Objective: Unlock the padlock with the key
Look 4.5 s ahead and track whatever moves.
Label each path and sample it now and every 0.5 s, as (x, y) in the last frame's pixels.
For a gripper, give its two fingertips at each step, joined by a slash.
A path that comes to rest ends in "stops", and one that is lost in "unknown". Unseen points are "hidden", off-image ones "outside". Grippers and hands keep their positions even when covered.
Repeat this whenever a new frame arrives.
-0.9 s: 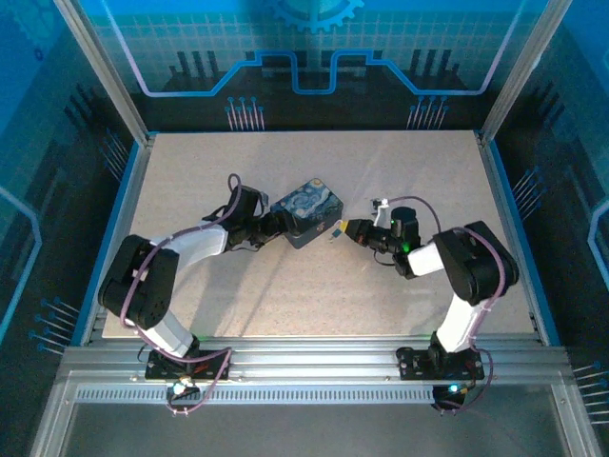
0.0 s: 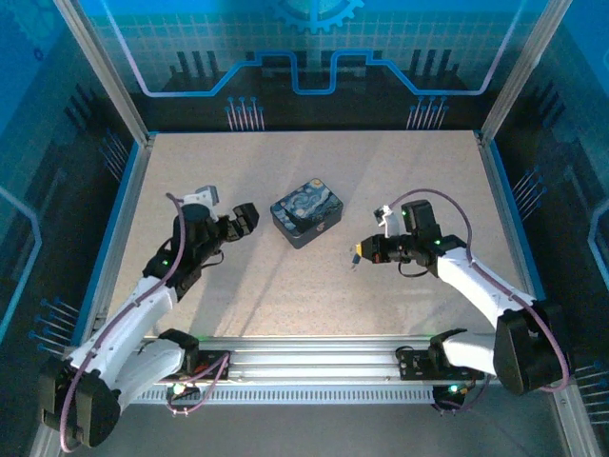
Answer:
small blue padlock with keys: (356, 257) (355, 268) (355, 274) stops
robot's left gripper: (223, 217)/(251, 207) (217, 216)/(246, 208) (218, 219)/(248, 210) (219, 219)/(248, 210) (216, 218)/(246, 209) (216, 224)/(245, 214) (212, 229)/(242, 218) (194, 232)/(228, 224) (194, 227)/(228, 224) (198, 217)/(230, 217)
robot's right gripper: (359, 249)/(359, 249) (358, 266)/(358, 266) (355, 267)/(355, 267) (354, 267)/(356, 267) (355, 257)/(360, 257) (373, 230)/(385, 228) (396, 223)/(428, 220) (403, 228)/(437, 226) (399, 219)/(431, 217) (393, 216)/(424, 211)

